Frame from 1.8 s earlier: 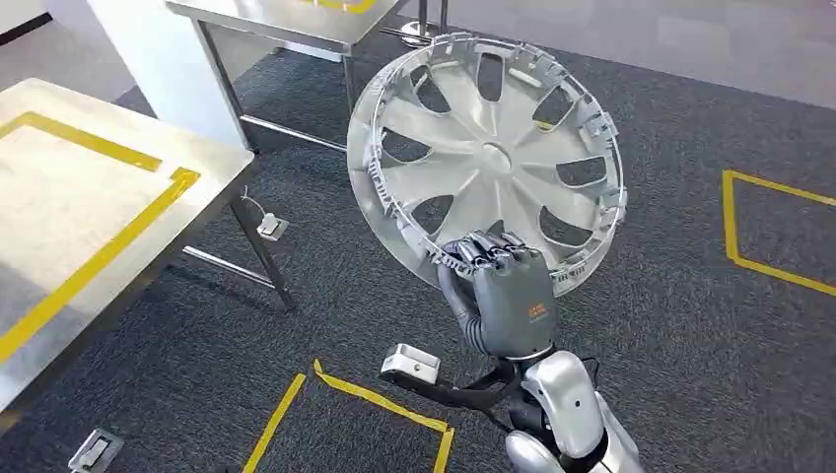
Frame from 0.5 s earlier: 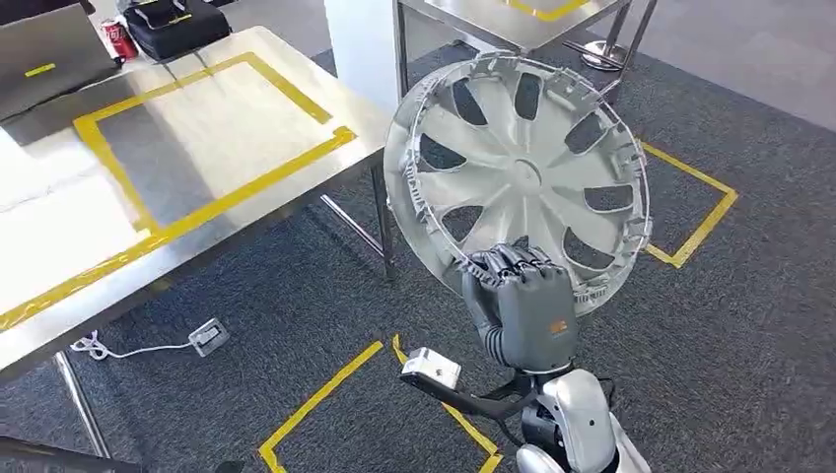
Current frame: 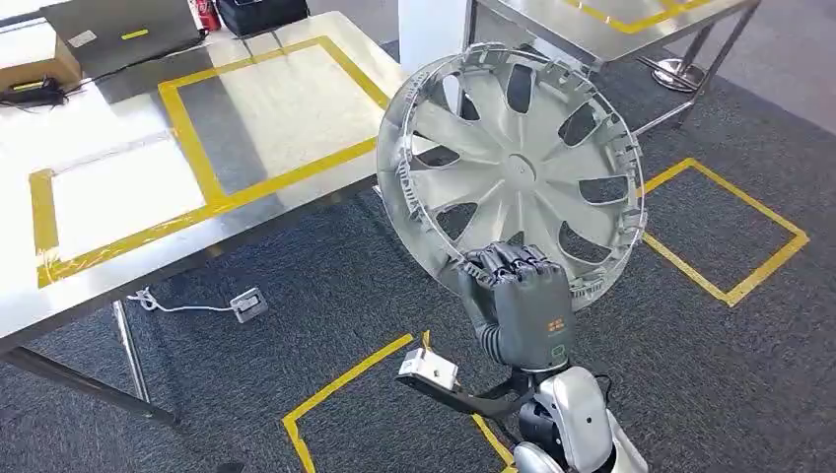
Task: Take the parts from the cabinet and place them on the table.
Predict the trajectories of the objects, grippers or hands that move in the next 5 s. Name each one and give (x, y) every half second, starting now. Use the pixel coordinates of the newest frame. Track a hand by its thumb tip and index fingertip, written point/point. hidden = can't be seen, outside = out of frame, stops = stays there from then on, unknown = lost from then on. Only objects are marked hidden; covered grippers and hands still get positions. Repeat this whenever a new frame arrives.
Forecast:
silver hubcap: (511, 178) (517, 182) (513, 178) (508, 174) (523, 172) (527, 175) (528, 180) (523, 182) (525, 174) (516, 175) (522, 171)

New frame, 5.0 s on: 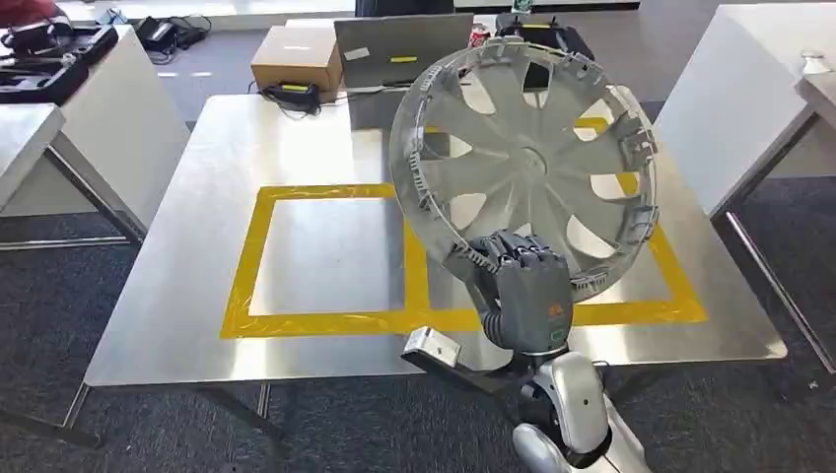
silver hubcap: (522, 171) (477, 215) (429, 274) (421, 271) (403, 248) (413, 221) (404, 188) (409, 168) (421, 145) (424, 124) (420, 105)
right robot hand: (468, 256)/(468, 243) (447, 275)/(473, 235) (431, 294)/(485, 194) (435, 296)/(486, 193) (435, 293)/(486, 189) (438, 290)/(489, 187) (435, 291)/(489, 189) (506, 318)/(544, 261) (549, 401)/(573, 374) outside outside

